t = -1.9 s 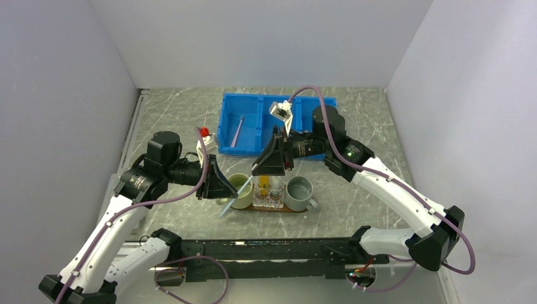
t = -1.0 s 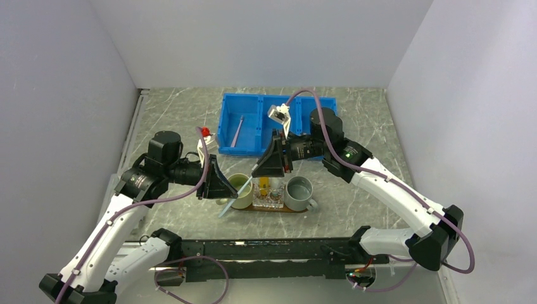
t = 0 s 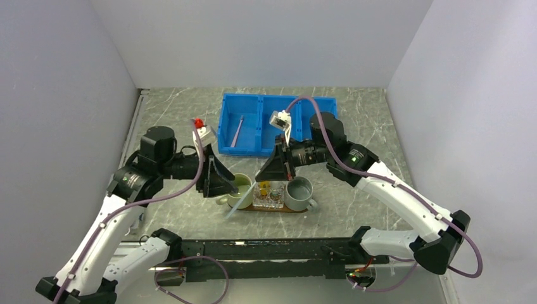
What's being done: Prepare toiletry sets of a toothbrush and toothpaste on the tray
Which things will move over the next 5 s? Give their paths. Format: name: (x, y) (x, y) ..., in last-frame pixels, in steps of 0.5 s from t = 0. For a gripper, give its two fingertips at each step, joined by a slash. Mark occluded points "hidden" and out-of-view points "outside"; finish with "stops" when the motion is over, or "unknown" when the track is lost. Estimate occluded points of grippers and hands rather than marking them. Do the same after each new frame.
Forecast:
light blue toothbrush: (243, 198) (251, 202) (271, 193) (276, 190) (277, 190) (278, 190) (279, 191) stops
robot's left gripper: (234, 178)/(237, 189) (216, 160)/(228, 176) (207, 157)/(223, 173) stops
robot's right gripper: (256, 178)/(256, 177) (258, 189)/(258, 188) (276, 182)/(277, 181) (285, 176)/(286, 175) (281, 177)/(282, 176) (281, 185)/(281, 185) (281, 187)/(282, 187) (282, 189)/(282, 189) stops

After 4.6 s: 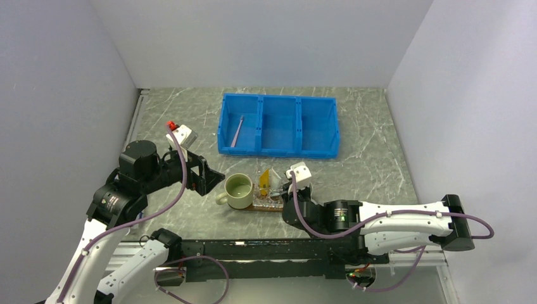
robot's left gripper: (205, 160)/(224, 175) (205, 160)/(224, 175) (205, 160)/(224, 175) (207, 160)/(226, 172) (218, 152)/(237, 161) (229, 136)/(248, 141) (234, 125)/(251, 129) (232, 130)/(244, 132) (231, 135)/(243, 137) (231, 133)/(242, 135) (236, 134)/(238, 135)
robot's right gripper: (283, 190)/(284, 190) (282, 193)/(286, 191) (282, 195)/(288, 193) (282, 187)/(290, 184) (288, 175)/(299, 171) (291, 163)/(301, 159) (295, 161)/(304, 158) (298, 163)/(306, 160) stops

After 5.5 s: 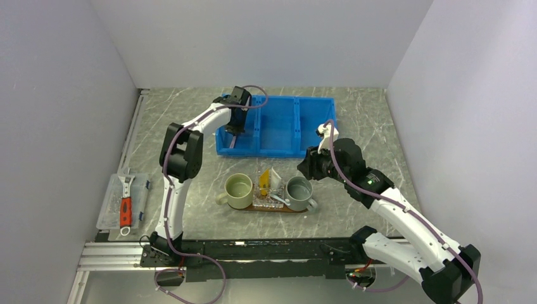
pink toothbrush: (235, 134) (235, 119) (239, 117) (238, 123) (233, 131) (230, 136) (228, 137) (233, 141) (249, 152) (256, 166) (253, 173)
robot's left gripper: (236, 135)/(236, 135) (236, 115)/(236, 115) (240, 115)/(240, 115) (238, 122)/(238, 122) (233, 133)/(233, 133) (231, 136)/(231, 136) (228, 137)/(228, 137) (228, 143)/(234, 141) (227, 147)/(237, 148) (226, 158)/(235, 165) (228, 168)/(235, 176)
robot's right gripper: (298, 166)/(306, 163) (296, 165)/(304, 162) (285, 155)/(292, 152) (254, 148)/(263, 142) (236, 145)/(247, 139) (227, 148)/(237, 144) (228, 148)/(229, 148) (233, 152)/(233, 151) (257, 163)/(257, 163) (266, 182)/(266, 182) (265, 190)/(265, 189)

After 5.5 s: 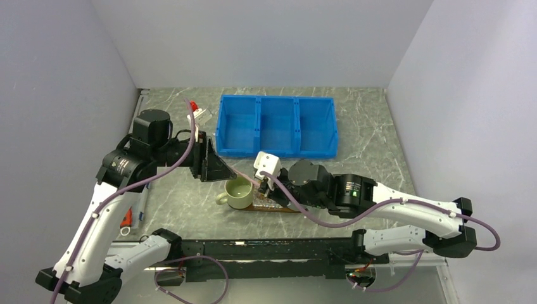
robot's left gripper: (231, 170)/(236, 175) (232, 170)/(235, 174) (231, 170)/(234, 172) (232, 171)/(233, 171) (228, 171)/(228, 172) (228, 178)/(229, 178) (236, 186)/(236, 186) (239, 184)/(239, 184) (244, 181)/(245, 181) (247, 183)/(248, 183) (247, 187)/(248, 187)
robot's right gripper: (260, 187)/(260, 187) (259, 186)/(259, 186) (259, 186)/(260, 186) (259, 187)/(260, 185) (262, 192)/(269, 179) (269, 187)/(279, 174) (273, 187)/(284, 175) stops

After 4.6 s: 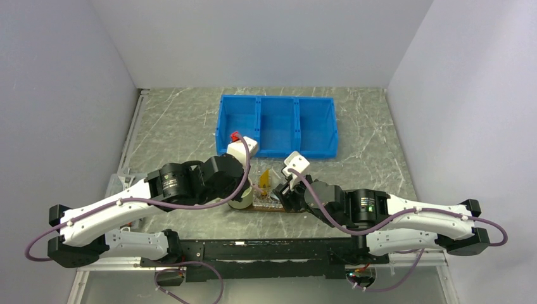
pink toothbrush: (253, 186) (254, 189) (254, 192) (254, 195) (254, 196) stops
robot's left gripper: (247, 183)/(248, 184) (248, 187)/(248, 188) (250, 190)/(250, 190) (250, 192)/(251, 192) (251, 191)/(252, 191) (253, 190)/(253, 190) (250, 190)/(254, 192) (249, 190)/(253, 192) (244, 183)/(256, 188) (224, 162)/(248, 172) (188, 144)/(216, 150)
robot's right gripper: (274, 189)/(285, 178) (274, 190)/(285, 179) (274, 190)/(285, 179) (274, 191)/(285, 180) (274, 191)/(285, 180) (274, 192)/(285, 181) (274, 192)/(286, 181) (274, 192)/(286, 181) (274, 192)/(287, 179) (282, 169)/(298, 159) (312, 139)/(334, 135)

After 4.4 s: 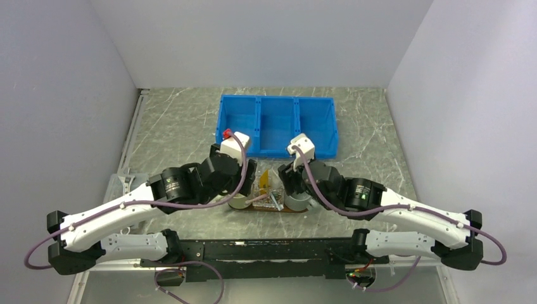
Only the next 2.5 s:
robot's left gripper: (230, 166)/(253, 176) (193, 146)/(221, 152) (165, 138)/(195, 138) (157, 144)/(187, 143) (157, 152)/(186, 151) (159, 157)/(187, 158)
robot's right gripper: (280, 174)/(295, 163) (305, 144)/(326, 138) (331, 129)/(356, 133) (340, 138)/(367, 144) (343, 143)/(369, 150) (346, 141)/(371, 148)

